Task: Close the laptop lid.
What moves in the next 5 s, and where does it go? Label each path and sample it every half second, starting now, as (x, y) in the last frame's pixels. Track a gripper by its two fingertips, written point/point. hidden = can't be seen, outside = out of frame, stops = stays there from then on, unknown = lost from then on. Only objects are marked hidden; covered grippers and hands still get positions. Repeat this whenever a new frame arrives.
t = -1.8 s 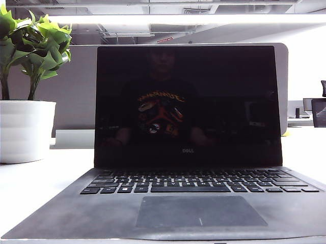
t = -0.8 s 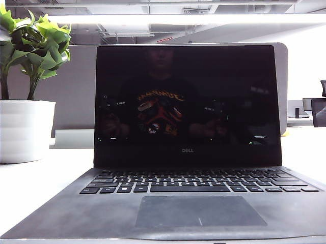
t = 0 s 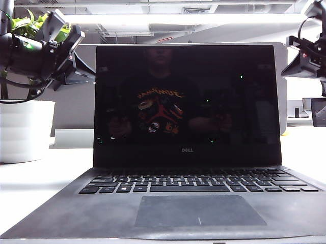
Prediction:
Dell laptop lid: (187, 107) (187, 106) (188, 102) (190, 96) (191, 97) (189, 109) (185, 159) (183, 196) stops
robot's left gripper: (99, 79)/(99, 79) (105, 74)/(105, 74) (107, 72)/(107, 72) (114, 75)/(114, 75) (111, 84)/(111, 84) (105, 99)/(105, 99) (78, 168)/(78, 168) (108, 100)/(108, 100) (48, 39)/(48, 39) (41, 30)/(41, 30) (32, 33)/(32, 33)
robot's right gripper: (280, 76)/(280, 76) (263, 70)/(263, 70) (263, 66)/(263, 66) (258, 67)/(258, 67) (262, 87)/(262, 87) (277, 118)/(277, 118) (315, 168)/(315, 168) (278, 120)/(278, 120) (314, 14)/(314, 14) (315, 1)/(315, 1) (315, 1)/(315, 1)

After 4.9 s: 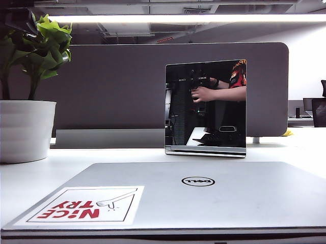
robot's left gripper: (36, 32)/(36, 32) outside outside outside outside outside stops

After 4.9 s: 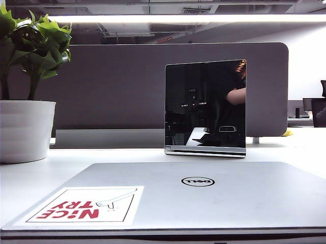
robot's right gripper: (315, 2)/(315, 2) outside outside outside outside outside outside outside outside stops

